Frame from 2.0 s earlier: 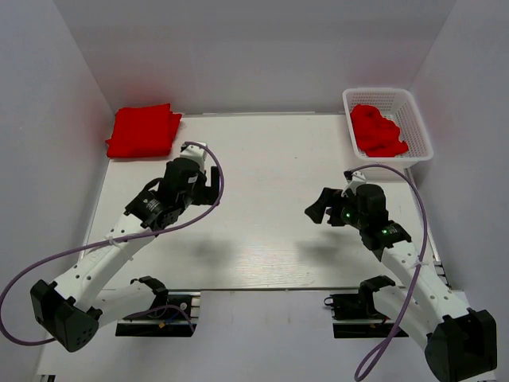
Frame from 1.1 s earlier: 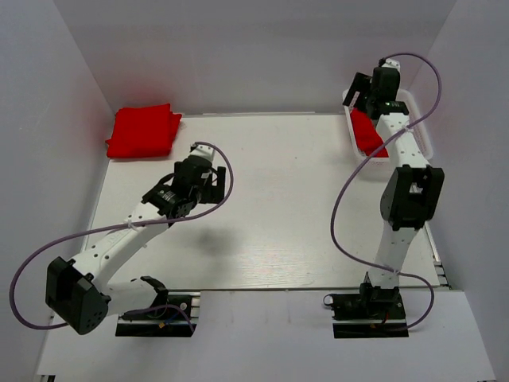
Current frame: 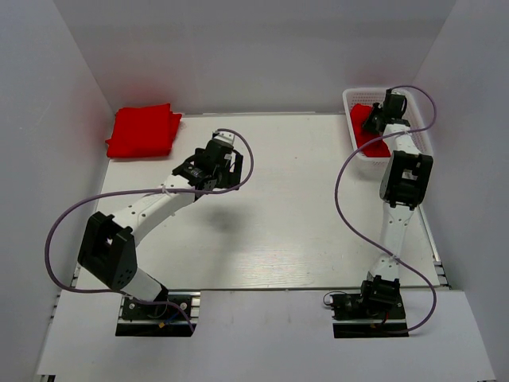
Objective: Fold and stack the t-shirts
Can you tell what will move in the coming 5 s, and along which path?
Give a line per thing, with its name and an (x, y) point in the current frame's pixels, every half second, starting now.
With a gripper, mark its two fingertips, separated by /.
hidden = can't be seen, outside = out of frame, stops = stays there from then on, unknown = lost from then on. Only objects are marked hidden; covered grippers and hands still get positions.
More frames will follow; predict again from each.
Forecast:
red t-shirt: (375, 132) (374, 129) (368, 114) (339, 102) (278, 148) (249, 203) (246, 218) (246, 218) (246, 218) (244, 216) (237, 208)
robot's left gripper: (208, 175)/(234, 180) (210, 172)/(236, 176) (201, 178)/(228, 181) (181, 187)/(209, 186) (171, 196)/(200, 193) (172, 204)/(200, 199) (189, 224)/(215, 222) (216, 235)/(236, 237) (224, 243)/(240, 246) (234, 240)/(234, 240) (218, 211)/(218, 211)
robot's right gripper: (363, 126)/(366, 127) (374, 116)/(374, 116) (380, 67)/(381, 67) (336, 40)/(336, 40) (300, 59)/(300, 59) (251, 207)/(256, 202) (261, 195)/(276, 184) (277, 209)/(296, 200) (266, 210)/(284, 206) (257, 206)/(263, 206) (269, 177)/(269, 177)

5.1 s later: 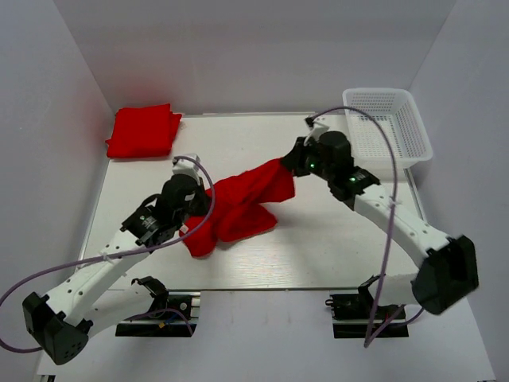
red t-shirt: (235, 206) (266, 173) (266, 156) (278, 195) (265, 227) (261, 225) stops
robot's left gripper: (209, 198)/(209, 198) (155, 140)/(155, 140) (71, 94)/(71, 94) (100, 79)/(100, 79) (183, 151)/(183, 151) (186, 160)/(186, 160) (189, 161)/(189, 161) (191, 168)/(191, 168) stops
robot's right gripper: (281, 160)/(281, 160) (364, 112)/(364, 112) (466, 84)/(466, 84) (431, 97)/(431, 97) (335, 152)/(335, 152) (309, 144)/(331, 141) (307, 190)/(329, 184) (299, 231)/(320, 222) (305, 226)/(316, 222) (300, 230)/(312, 225) (303, 228)/(309, 226)

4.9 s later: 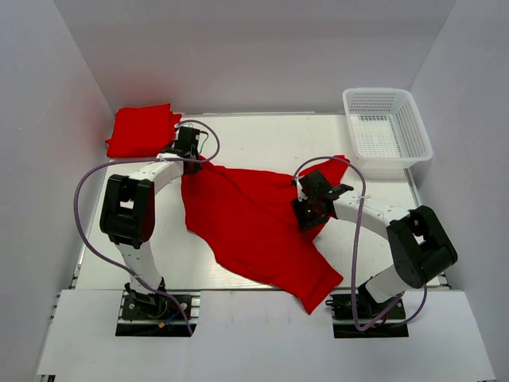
red t-shirt: (261, 225) (261, 225) (261, 220) (272, 181) (274, 166) (228, 227) (243, 231) (263, 220) (264, 212) (265, 212) (271, 221)
robot's left gripper: (191, 170)/(191, 170) (191, 170)/(191, 170) (182, 150)/(182, 150) (139, 106)/(139, 106) (24, 81)/(24, 81) outside (170, 80)/(170, 80) (212, 131)/(212, 131) (213, 136)/(213, 136) (201, 140)/(201, 140) (211, 190)/(211, 190)
robot's right gripper: (300, 230)/(309, 226) (308, 225)/(308, 225) (323, 168)/(323, 168) (386, 102)/(386, 102) (472, 92)/(472, 92) (481, 140)/(481, 140) (344, 139)/(344, 139) (326, 145)/(326, 145) (324, 126)/(324, 126) (327, 128)/(327, 128) (332, 133)/(332, 133)

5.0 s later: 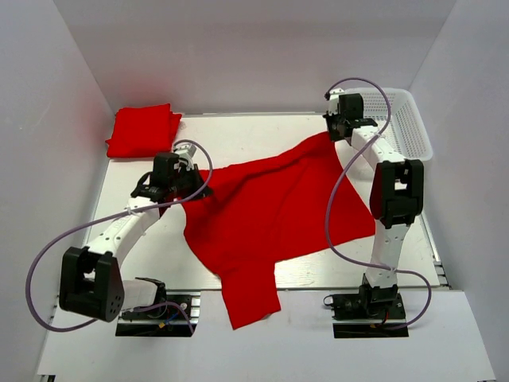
red t-shirt: (271, 221) (274, 225) (275, 227) (275, 228) (274, 226) (263, 213) (253, 182) (251, 173) stops
robot's left gripper: (212, 192)/(212, 192) (212, 214)/(212, 214) (216, 240)/(220, 239) (211, 228)/(231, 226) (207, 204)/(229, 197) (198, 185)/(218, 176) (204, 140)/(222, 133) (200, 137)/(219, 133) (172, 198)/(196, 190) (177, 243)/(197, 232) (188, 238)/(188, 238)
robot's right gripper: (333, 134)/(333, 134) (341, 137)/(341, 137) (343, 151)/(343, 151) (338, 156)/(347, 153) (310, 161)/(330, 155) (305, 161)/(325, 160) (306, 146)/(325, 148) (305, 139)/(326, 138) (311, 175)/(335, 172) (321, 197)/(345, 199) (323, 198)/(348, 199)

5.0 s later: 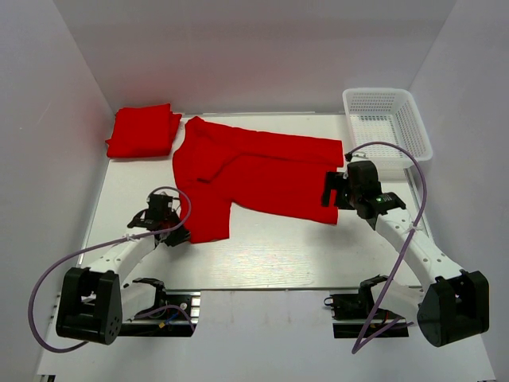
red t-shirt: (251, 173) (251, 173) (251, 173) (251, 173) (251, 171) (251, 167) (251, 160) (251, 157) stops
robot's left gripper: (187, 239)/(189, 237) (187, 237)/(187, 237) (186, 235)/(186, 235) (186, 231)/(186, 231) (191, 217)/(191, 217) (201, 177)/(201, 177) (202, 147)/(202, 147) (210, 124)/(210, 124) (203, 116)/(203, 116) (207, 118)/(207, 118) (192, 120)/(211, 117)
robot's right gripper: (323, 198)/(348, 199) (323, 201)/(348, 206) (323, 209)/(346, 219) (331, 216)/(336, 218) (330, 215)/(330, 215) (329, 197)/(329, 197) (332, 176)/(332, 176) (335, 171)/(335, 171) (337, 163)/(337, 163) (335, 160)/(336, 160) (319, 147)/(341, 151)

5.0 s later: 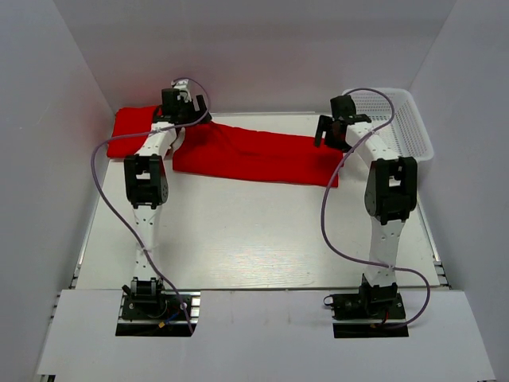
red t-shirt: (252, 154) (256, 155) (262, 159) (261, 174) (253, 187) stops
robot's left gripper: (192, 120)/(211, 117) (200, 121)/(218, 119) (213, 134)/(229, 130) (250, 128)/(264, 125) (264, 131)/(277, 128) (250, 117)/(267, 113) (192, 164)/(217, 159) (199, 251)/(222, 246) (204, 254)/(226, 251) (215, 254)/(226, 253) (220, 258)/(220, 258)
robot's right gripper: (319, 147)/(341, 151) (299, 153)/(320, 155) (301, 167)/(321, 170) (241, 248)/(255, 237) (226, 261)/(236, 246) (225, 234)/(237, 215) (267, 242)/(289, 233) (274, 257)/(298, 255) (269, 259)/(293, 258) (273, 258)/(284, 258) (277, 257)/(277, 257)

